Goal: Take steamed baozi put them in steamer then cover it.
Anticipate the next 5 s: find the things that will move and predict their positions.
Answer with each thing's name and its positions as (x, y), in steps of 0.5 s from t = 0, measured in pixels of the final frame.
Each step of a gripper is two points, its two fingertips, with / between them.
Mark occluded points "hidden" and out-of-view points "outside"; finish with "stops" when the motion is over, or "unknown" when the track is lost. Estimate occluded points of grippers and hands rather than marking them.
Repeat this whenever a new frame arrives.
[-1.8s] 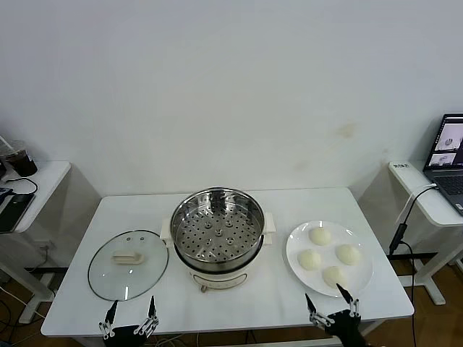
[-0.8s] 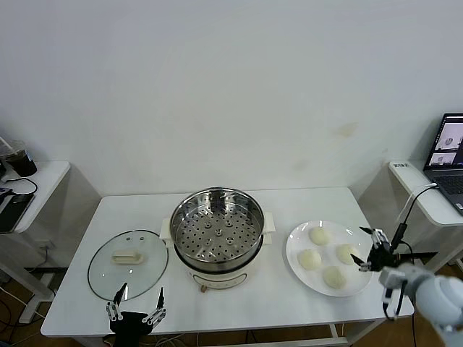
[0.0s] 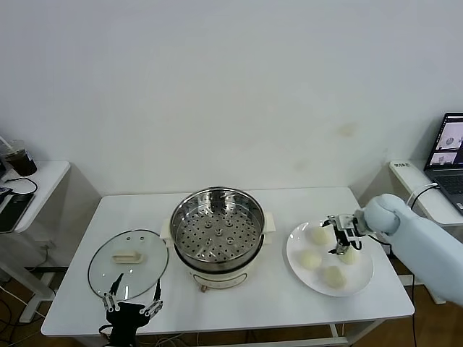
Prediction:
white baozi: (320, 236) (320, 236) (320, 236) (320, 236) (323, 223) (304, 192) (256, 181) (226, 193) (218, 204) (216, 210) (216, 210)
robot's left gripper: (121, 276)/(157, 281) (120, 272)/(156, 277) (119, 269)/(155, 275) (120, 268)/(155, 273) (120, 267)/(156, 273) (123, 266)/(158, 272) (119, 266)/(154, 272) (110, 267)/(147, 272) (107, 267)/(144, 272) (105, 265)/(142, 270) (106, 262)/(144, 268)
robot's right gripper: (325, 229)/(330, 253) (326, 226)/(332, 248) (323, 226)/(329, 247) (324, 230)/(328, 246) (327, 218)/(331, 234) (305, 176)/(310, 194) (245, 169)/(254, 187) (218, 185)/(232, 199) (212, 199)/(227, 210) (211, 200)/(232, 214) (227, 182)/(246, 203)

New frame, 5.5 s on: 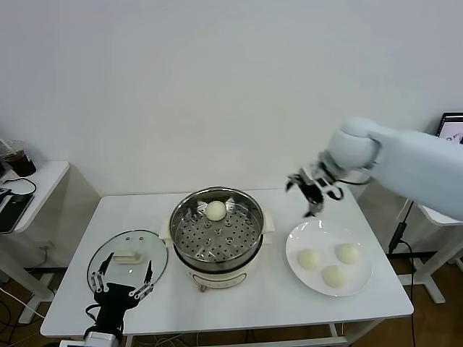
white baozi: (310, 260) (310, 260) (310, 260) (310, 260) (310, 258) (302, 246) (284, 219) (265, 192) (227, 210) (197, 225) (195, 231)
robot's left gripper: (111, 255)/(148, 262) (113, 254)/(149, 262) (110, 254)/(146, 262) (108, 254)/(145, 261) (108, 253)/(145, 260) (109, 252)/(145, 259) (110, 251)/(147, 259) (107, 250)/(144, 258) (98, 248)/(136, 255) stops
robot's right gripper: (295, 196)/(309, 223) (322, 233)/(331, 260) (319, 247)/(326, 272) (309, 248)/(315, 273) (307, 250)/(312, 268) (310, 250)/(314, 265) (306, 210)/(310, 226) (259, 185)/(262, 203) (213, 202)/(215, 220) (197, 220)/(199, 236) (196, 212)/(199, 238)

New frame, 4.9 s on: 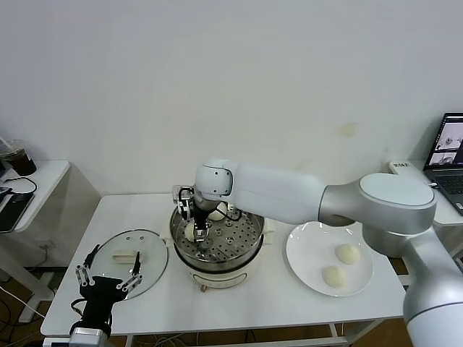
white baozi: (334, 276) (334, 276) (334, 276) (334, 276) (334, 276) (334, 276) (336, 273) (336, 251) (310, 215) (263, 204) (227, 227)
robot's left gripper: (97, 247)/(136, 253) (101, 245)/(140, 252) (105, 245)/(144, 253) (105, 252)/(143, 259) (104, 256)/(142, 263) (104, 254)/(142, 262) (104, 253)/(142, 261) (105, 252)/(143, 260) (103, 251)/(142, 259) (97, 252)/(136, 259) (90, 253)/(131, 259)
robot's right gripper: (194, 216)/(197, 241) (226, 193)/(233, 219) (299, 208)/(309, 236) (336, 246)/(346, 274) (341, 262)/(351, 289) (336, 267)/(343, 290) (337, 266)/(343, 285) (341, 248)/(346, 267) (314, 197)/(320, 217) (253, 189)/(262, 208) (212, 216)/(227, 232)

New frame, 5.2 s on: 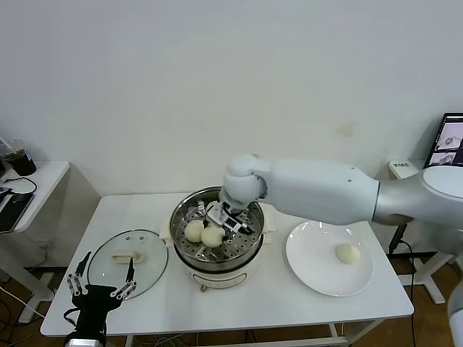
white baozi: (213, 236) (216, 242) (219, 249) stops
white baozi: (348, 254) (348, 254) (348, 254) (348, 254) (348, 254) (348, 254) (348, 254) (348, 254) (348, 253) (349, 252) (321, 236)
robot's left gripper: (89, 254)/(130, 259) (88, 254)/(130, 259) (90, 253)/(131, 259) (88, 250)/(129, 256) (94, 245)/(134, 252) stops
robot's right gripper: (207, 227)/(223, 241) (208, 241)/(227, 251) (208, 240)/(234, 251) (220, 210)/(245, 226) (274, 196)/(289, 221) (337, 224)/(346, 251) (362, 241)/(369, 268) (359, 243)/(363, 268) (351, 243)/(354, 264) (351, 247)/(353, 262) (352, 232)/(354, 248)

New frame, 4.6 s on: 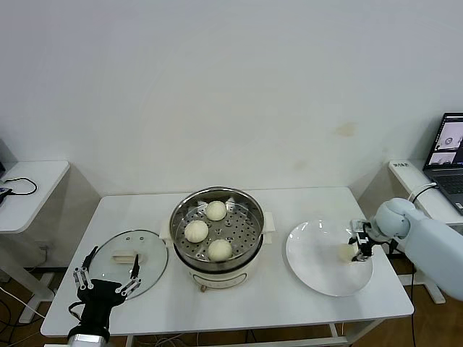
white baozi: (349, 252) (315, 232) (280, 212) (252, 198) (247, 209) (241, 220) (237, 228) stops
robot's left gripper: (95, 249)/(135, 256) (97, 247)/(136, 255) (98, 245)/(137, 253) (93, 245)/(133, 253) (92, 244)/(132, 251) (92, 244)/(132, 251) (93, 243)/(133, 249) (95, 245)/(134, 251) (95, 246)/(132, 254) (95, 257)/(115, 274) (109, 255)/(115, 273)
robot's right gripper: (352, 246)/(354, 261) (348, 225)/(350, 241) (302, 183)/(304, 201) (251, 190)/(253, 208) (240, 214)/(241, 231) (240, 216)/(241, 236) (244, 201)/(244, 227) (250, 176)/(238, 201) (301, 161)/(276, 176) (373, 202)/(343, 206) (402, 229)/(370, 229)

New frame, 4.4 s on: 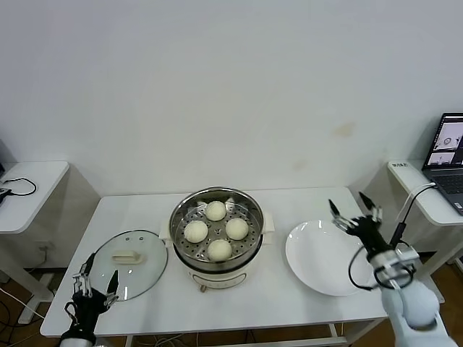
glass lid with cream handle: (128, 265) (128, 265) (128, 265) (128, 265) (128, 264) (128, 264) (128, 262) (126, 262) (110, 253) (93, 243) (107, 230)
robot's left gripper: (92, 253)/(118, 268) (106, 257)/(114, 276) (114, 245)/(117, 264) (118, 237)/(120, 255) (123, 235)/(125, 253) (123, 231)/(126, 249) (124, 235)/(126, 247) (124, 241)/(125, 243) (118, 237)/(119, 239) (90, 223)/(91, 225) (90, 199)/(92, 201)
robot's right gripper: (363, 194)/(334, 199) (398, 225)/(366, 225) (412, 243)/(379, 242) (414, 252)/(381, 250) (413, 256)/(379, 254) (408, 260)/(375, 258) (402, 262)/(370, 260) (398, 263)/(366, 261) (389, 260)/(358, 261) (381, 256)/(351, 258) (377, 255)/(346, 257)

